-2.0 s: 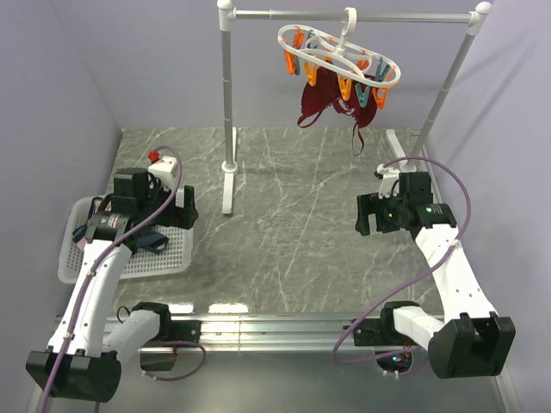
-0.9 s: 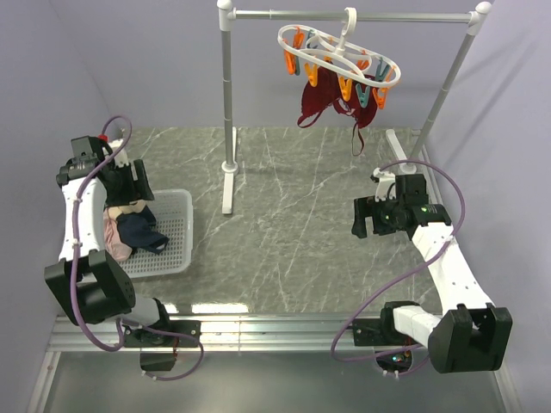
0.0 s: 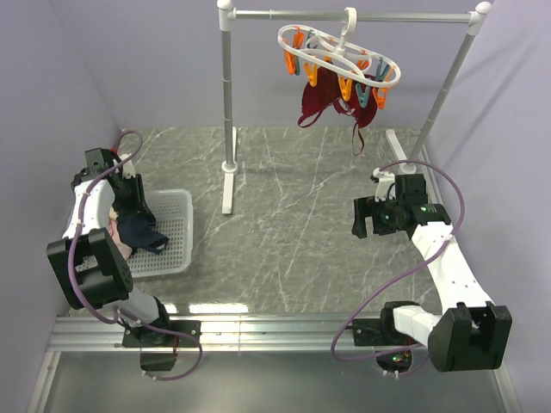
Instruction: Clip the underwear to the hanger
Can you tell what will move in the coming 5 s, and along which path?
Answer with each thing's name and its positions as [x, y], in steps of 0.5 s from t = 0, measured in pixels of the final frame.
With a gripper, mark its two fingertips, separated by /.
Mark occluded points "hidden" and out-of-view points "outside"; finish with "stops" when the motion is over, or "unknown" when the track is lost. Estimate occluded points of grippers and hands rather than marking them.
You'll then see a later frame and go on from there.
navy underwear with beige waistband: [138, 229] [138, 229] [137, 224] [148, 199] [195, 194] [289, 240] [291, 278] [278, 275] [275, 271] stops
robot's left gripper: [137, 212]/[147, 210] [126, 206]/[143, 203] [138, 199]/[138, 199] [134, 168]/[134, 168] [184, 156]/[184, 156] [290, 215]/[290, 215] [276, 248]/[276, 248] [249, 236]/[249, 236] [241, 226]/[248, 234] [219, 200]/[236, 209] [211, 210]/[228, 216]
robot's right gripper: [354, 231]/[379, 226] [353, 230]/[379, 226] [353, 231]/[378, 226] [351, 224]/[375, 218] [351, 214]/[375, 206] [369, 207]/[392, 205] [375, 214]/[396, 212] [348, 238]/[362, 234] [306, 273]/[311, 258] [282, 304]/[285, 284] [279, 283]/[279, 283]

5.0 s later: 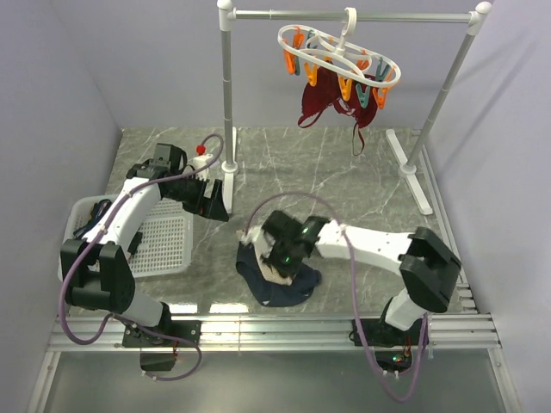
navy underwear with beige waistband: [275, 271] [286, 261] [296, 261] [297, 257] [303, 235] [306, 229] [302, 248] [307, 229] [310, 226] stops
robot's left gripper: [211, 212]/[228, 218] [226, 218]/[240, 222] [242, 229]/[252, 232] [259, 228]/[263, 229] [259, 198]/[259, 198] [249, 223]/[249, 223] [261, 226]/[261, 226] [269, 198]/[269, 198] [256, 193]/[270, 203] [254, 134]/[272, 154] [314, 139]/[329, 162]
robot's right gripper: [282, 275]/[282, 275] [311, 226]/[311, 226] [331, 229]/[331, 229] [330, 231]/[330, 231] [349, 201]/[349, 201] [364, 212]/[364, 212] [346, 217]/[346, 217] [350, 199]/[350, 199] [346, 190]/[367, 188] [374, 156]/[406, 155] [398, 120]/[429, 119]

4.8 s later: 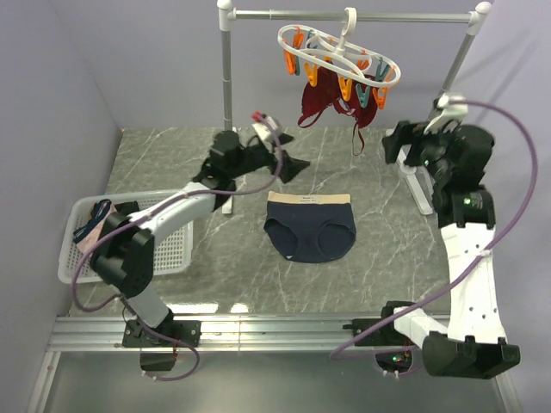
robot's left gripper: [293, 138]/[308, 161] [342, 132]/[356, 156] [366, 117]/[381, 133] [365, 107]/[381, 119] [373, 103]/[388, 114] [375, 101]/[383, 107] [377, 104]/[380, 106] [372, 106]/[375, 108] stops
robot's right gripper: [385, 138]/[417, 135] [399, 112]/[424, 113] [396, 101]/[421, 103] [399, 101]/[425, 104] [401, 103]/[428, 105] [400, 106]/[427, 108] [399, 106]/[425, 108] [397, 92]/[421, 96] [383, 98]/[406, 103] [381, 100]/[401, 106] [375, 97]/[398, 103]

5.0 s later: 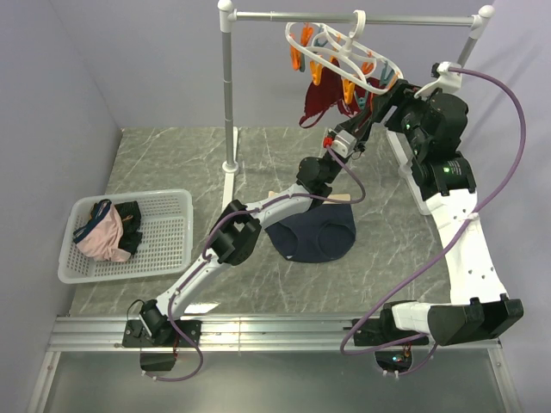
white hanger with orange and teal clips: [344, 60] [344, 58] [345, 58] [345, 59] [322, 59] [304, 59] [304, 61] [308, 60] [305, 61] [307, 62] [311, 63]
dark red bra: [342, 97] [341, 97] [342, 98] [343, 99] [328, 98] [299, 100] [313, 99] [315, 100] [308, 100] [308, 101] [314, 102]
robot's left gripper: [373, 108]/[376, 110] [370, 109]/[374, 112] [358, 116]/[377, 130] [341, 115]/[362, 129] [321, 115]/[342, 128] [310, 110]/[333, 122] [318, 101]/[340, 113] [334, 105]/[353, 117] [342, 102]/[351, 108] [346, 101]/[350, 103] [347, 101]/[351, 104]
robot's right gripper: [376, 97]/[399, 103] [393, 66]/[416, 73] [365, 41]/[387, 46] [345, 26]/[365, 28] [314, 30]/[326, 29] [288, 33]/[301, 30] [304, 34]/[326, 29] [367, 53]/[392, 50] [361, 106]/[378, 104] [358, 107]/[370, 108] [346, 99]/[360, 100]

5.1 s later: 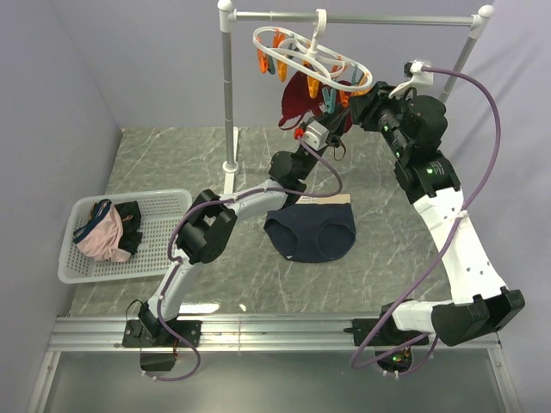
robot's left gripper: [347, 102]/[351, 104] [348, 105]/[351, 107] [347, 111]/[357, 120] [343, 109]/[353, 116] [344, 109]/[353, 115] [345, 107]/[354, 114] [345, 103]/[354, 111] stops
robot's right gripper: [350, 97]/[362, 98] [350, 99]/[355, 100] [352, 99]/[352, 99] [351, 99]/[351, 99] [353, 99]/[353, 99] [353, 100]/[353, 100] [354, 100]/[354, 100] [351, 102]/[356, 102] [346, 109]/[362, 106] [342, 102]/[358, 99] [347, 96]/[355, 95]

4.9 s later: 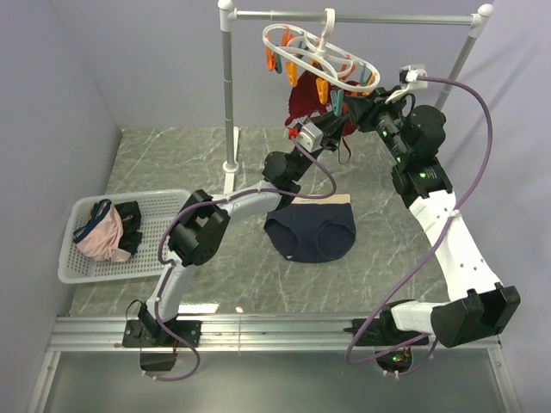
robot's left gripper: [348, 106]/[351, 109] [341, 107]/[354, 118] [339, 109]/[350, 119] [348, 133]/[360, 145] [343, 126]/[355, 138] [340, 106]/[355, 118] [342, 102]/[356, 113] [346, 99]/[352, 104] [344, 97]/[353, 104] [344, 97]/[352, 105] [347, 101]/[351, 105]

